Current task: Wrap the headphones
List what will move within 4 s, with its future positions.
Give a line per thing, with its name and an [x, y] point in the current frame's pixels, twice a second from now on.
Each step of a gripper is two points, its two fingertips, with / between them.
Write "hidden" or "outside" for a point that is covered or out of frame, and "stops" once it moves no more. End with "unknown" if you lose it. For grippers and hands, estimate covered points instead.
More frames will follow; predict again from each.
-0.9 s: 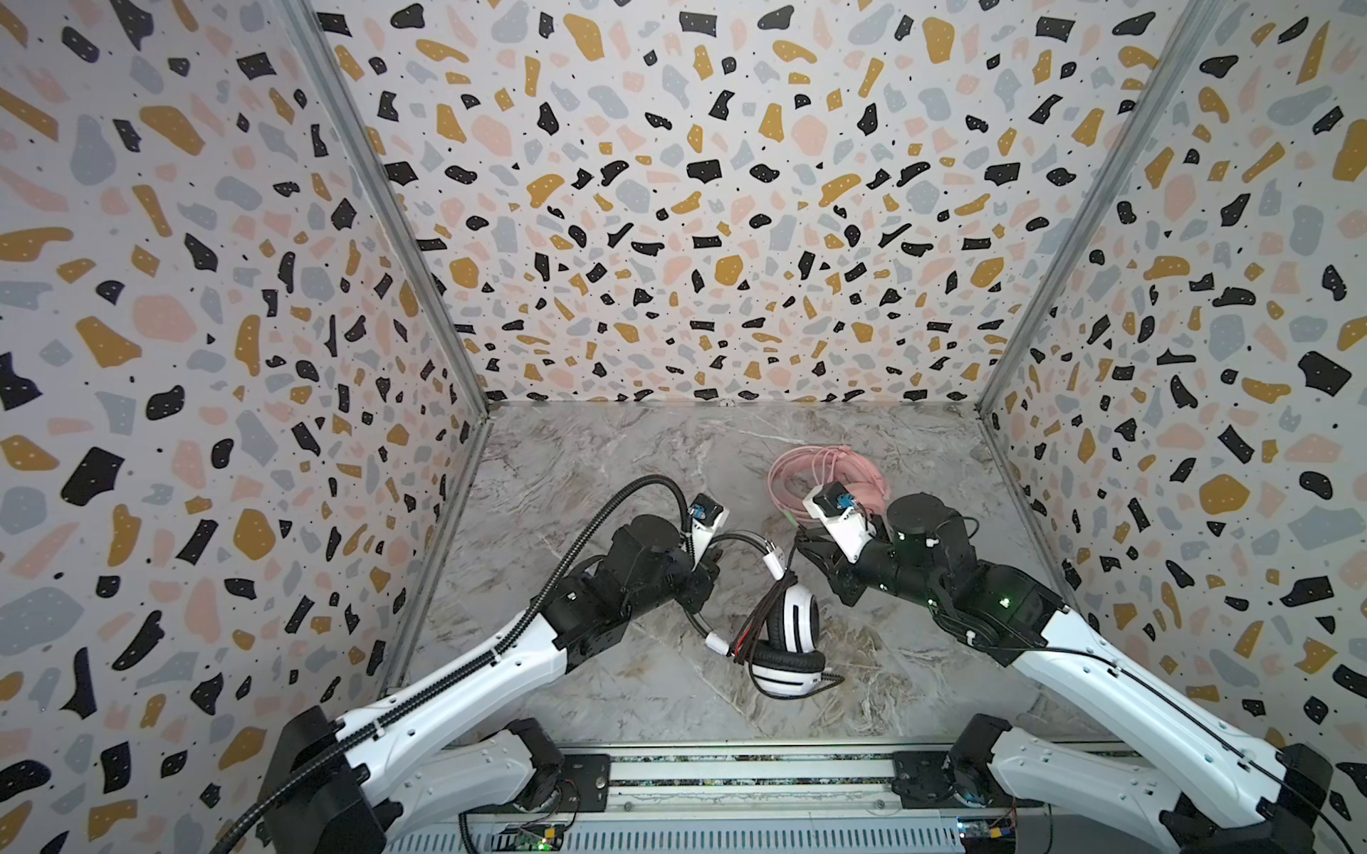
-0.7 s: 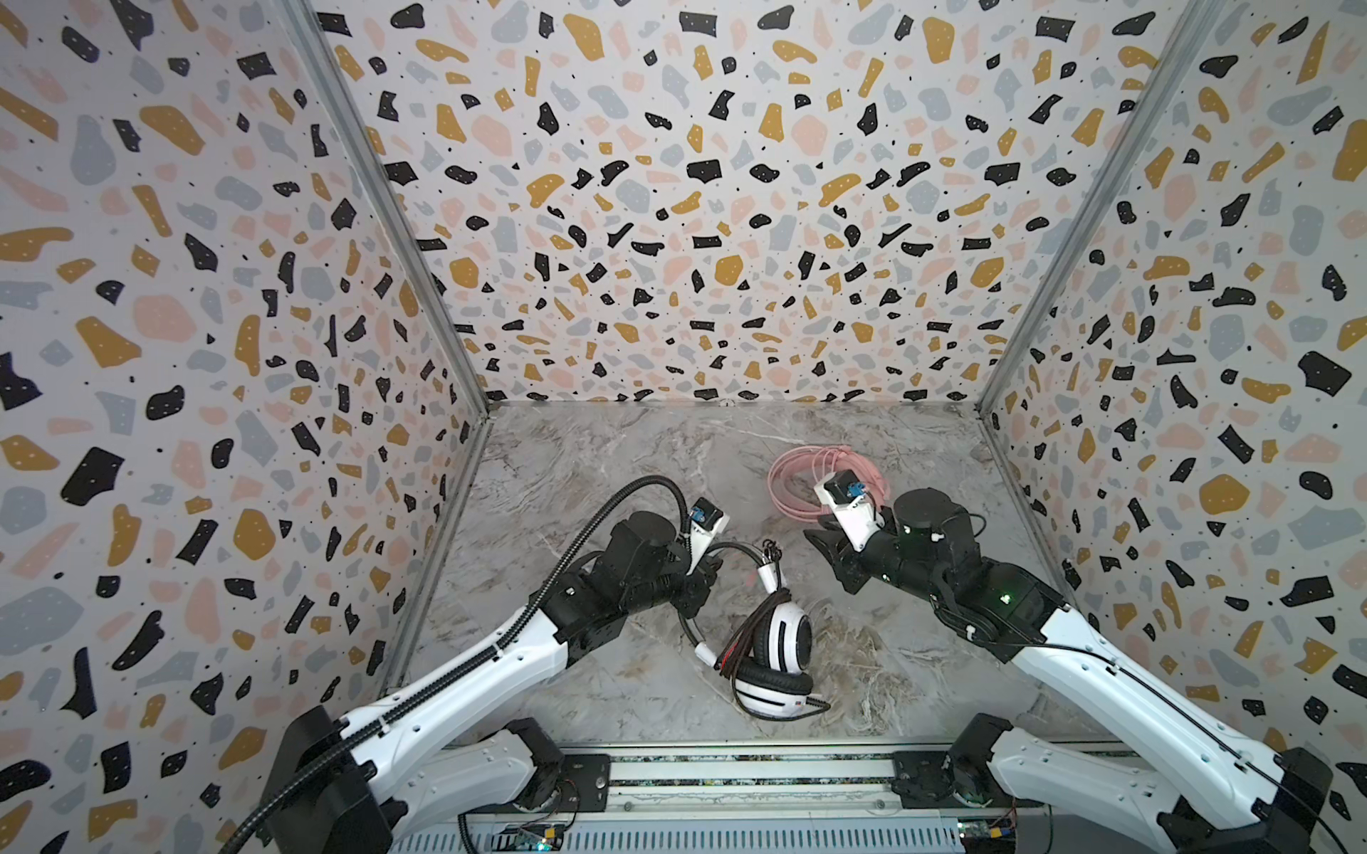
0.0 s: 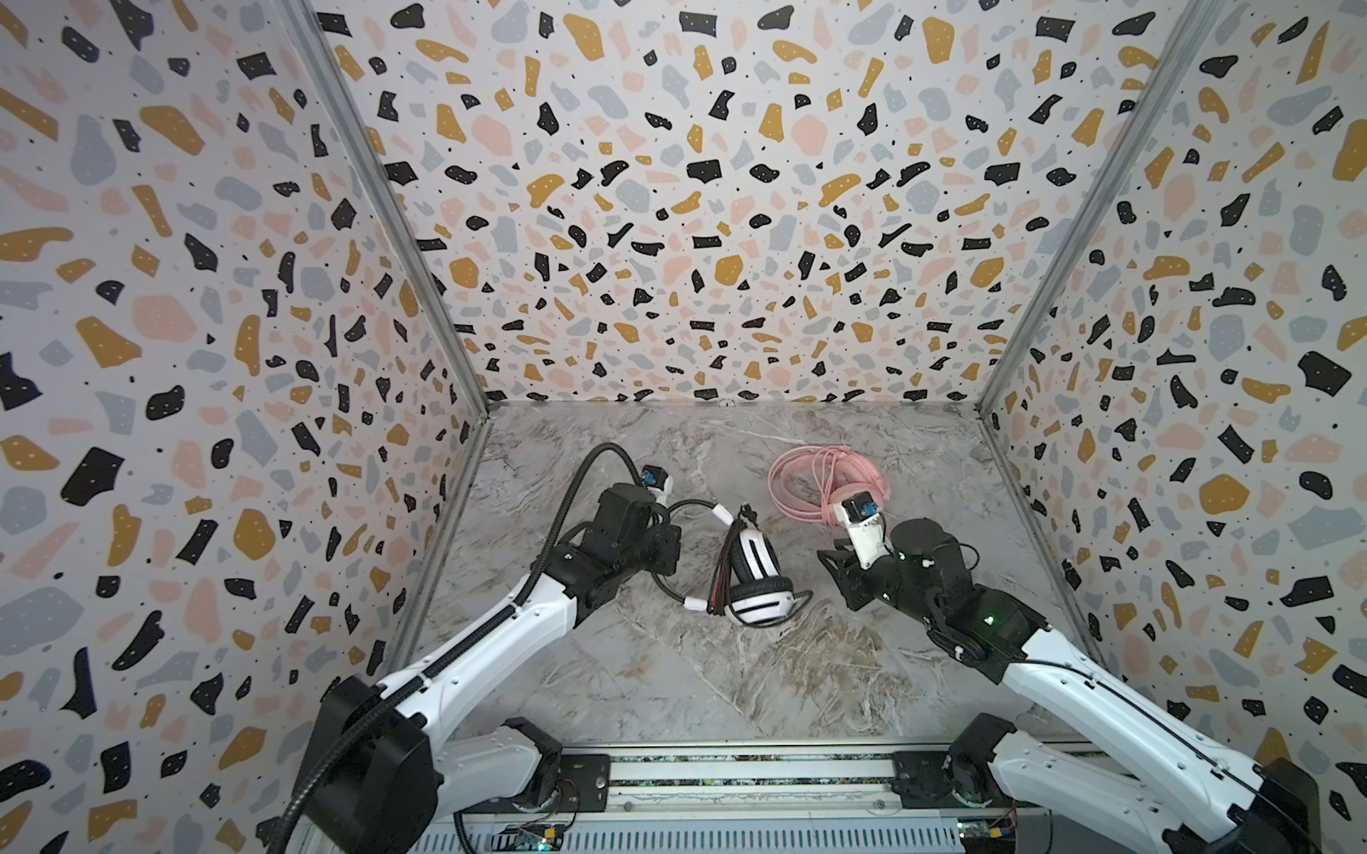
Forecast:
black and white headphones: [724, 564] [686, 502] [636, 453] [625, 454] stops
robot's left gripper: [671, 533]/[674, 534] [621, 509]/[624, 508] [584, 485]/[586, 483] [581, 492]/[586, 485] [569, 514]/[599, 480] [507, 552]/[548, 513] [459, 598]/[513, 558] [462, 575]/[518, 538] [502, 545]/[559, 527]
robot's right gripper: [817, 555]/[833, 545] [826, 578]/[842, 570] [831, 601]/[846, 594] [830, 604]/[845, 598] [838, 597]/[854, 591] [879, 540]/[920, 542] [946, 557]/[992, 576] [905, 545]/[960, 549] [898, 523]/[955, 525]

